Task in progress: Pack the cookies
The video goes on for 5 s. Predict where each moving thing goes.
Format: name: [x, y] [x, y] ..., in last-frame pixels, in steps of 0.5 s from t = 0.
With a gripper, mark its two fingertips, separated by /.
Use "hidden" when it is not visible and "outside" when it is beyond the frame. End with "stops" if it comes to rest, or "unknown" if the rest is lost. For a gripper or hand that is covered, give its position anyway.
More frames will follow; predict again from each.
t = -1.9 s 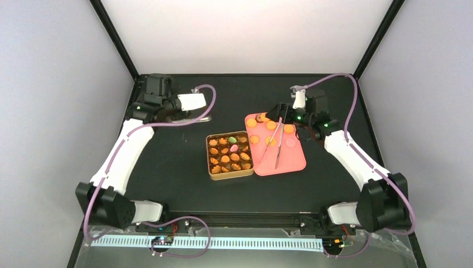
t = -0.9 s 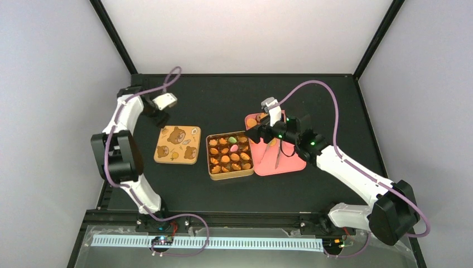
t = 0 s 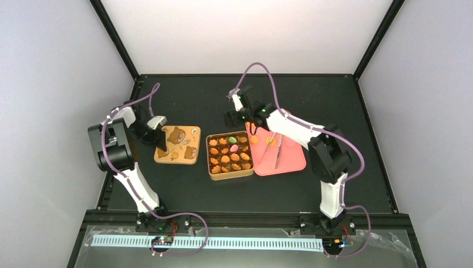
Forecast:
yellow bear-print tin lid: [177, 144] [180, 144] [190, 143] [200, 141] [207, 138] [219, 136] [227, 135] stops
gold tin of cookies: [230, 155] [231, 163] [233, 176] stops
left gripper: [167, 150]/[165, 152] [170, 149]/[168, 150] [179, 145]/[177, 146] [190, 142]/[187, 144] [197, 141]/[195, 142] [207, 141]/[204, 143] [209, 139]/[206, 140] [200, 133]/[197, 135] [199, 134]/[196, 135] [203, 133]/[201, 134] [208, 134]/[206, 136]
right gripper: [225, 115]/[228, 127] [222, 127]/[226, 139] [224, 134]/[226, 147] [219, 125]/[216, 140] [221, 120]/[214, 137] [226, 115]/[218, 131] [231, 118]/[224, 134] [237, 129]/[232, 145] [236, 128]/[232, 145] [234, 123]/[231, 139] [233, 118]/[229, 135]

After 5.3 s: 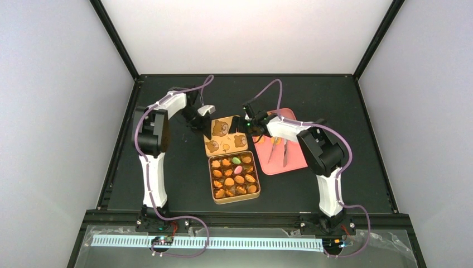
yellow bear-print tin lid: [225, 136] [230, 132] [239, 133] [240, 127] [246, 126] [245, 158] [235, 170] [234, 176] stops
left gripper: [212, 139]/[210, 141] [219, 141]/[217, 143] [228, 142]/[225, 144] [221, 137]/[219, 139] [206, 131]/[204, 132] [201, 150]/[199, 152] [200, 150]/[198, 152] [200, 156]/[197, 157] [200, 165]/[197, 167] [200, 169]/[197, 170] [202, 170]/[199, 172]
right gripper: [234, 117]/[228, 134] [239, 107]/[228, 121] [255, 117]/[243, 131] [255, 116]/[246, 125] [256, 121]/[253, 124] [258, 151]/[256, 154] [250, 161]/[247, 164] [249, 166]/[247, 169] [252, 159]/[247, 167] [256, 162]/[251, 172] [258, 166]/[252, 177]

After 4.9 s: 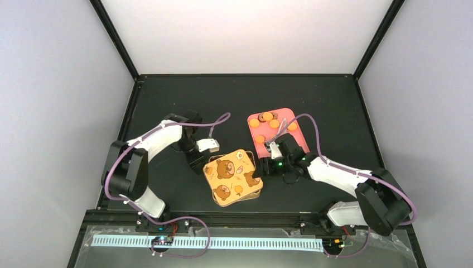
left gripper: [201, 172]/[197, 174] [205, 165]/[202, 166] [203, 171]/[198, 173] [203, 174]/[199, 175] [206, 169]/[202, 170] [205, 165]/[202, 167] [203, 164]/[200, 166] [205, 166]/[202, 167] [207, 162]/[204, 163] [208, 153]/[205, 154] [206, 165]/[203, 167]
right gripper: [258, 166]/[252, 177] [257, 166]/[251, 179] [258, 165]/[252, 178] [257, 165]/[252, 180] [256, 167]/[252, 183] [253, 165]/[250, 182] [248, 164]/[245, 181] [247, 165]/[245, 182] [247, 164]/[245, 181] [248, 161]/[247, 177] [250, 156]/[248, 172]

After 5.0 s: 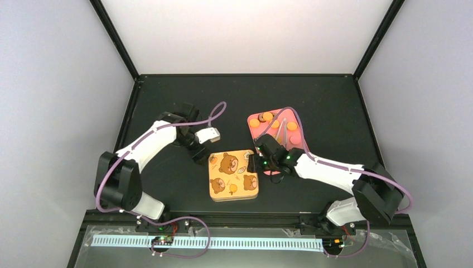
left gripper: [205, 165]/[202, 167] [211, 158]/[208, 159] [209, 151]/[206, 152] [208, 150]/[205, 152] [208, 155]/[205, 156] [214, 157]/[211, 158] [218, 161]/[215, 162] [219, 163]/[216, 165] [220, 163]/[217, 164] [221, 157]/[218, 159] [224, 152]/[221, 154]
right gripper: [250, 156]/[248, 172] [237, 191]/[247, 200] [226, 202]/[229, 209] [220, 204]/[220, 209] [217, 198]/[217, 203] [230, 172]/[236, 181] [245, 161]/[249, 173] [247, 160]/[246, 174] [244, 157]/[244, 171] [246, 152]/[245, 166] [249, 144]/[247, 157]

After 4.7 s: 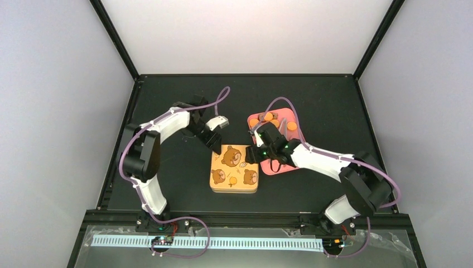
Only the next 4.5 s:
left gripper: [222, 153]/[219, 155] [225, 151]/[222, 153] [227, 147]/[224, 149] [227, 146]/[224, 148] [227, 145]/[224, 146] [227, 145]/[224, 146] [227, 146]/[224, 148] [214, 134]/[211, 136] [189, 118]/[187, 121] [187, 131]/[186, 135]
right gripper: [247, 148]/[246, 162] [251, 141]/[247, 153] [251, 142]/[247, 154] [241, 172]/[250, 182] [228, 199]/[241, 206] [222, 195]/[237, 202] [224, 189]/[239, 197] [257, 148]/[266, 159] [311, 117]/[312, 131] [328, 126]/[325, 135]

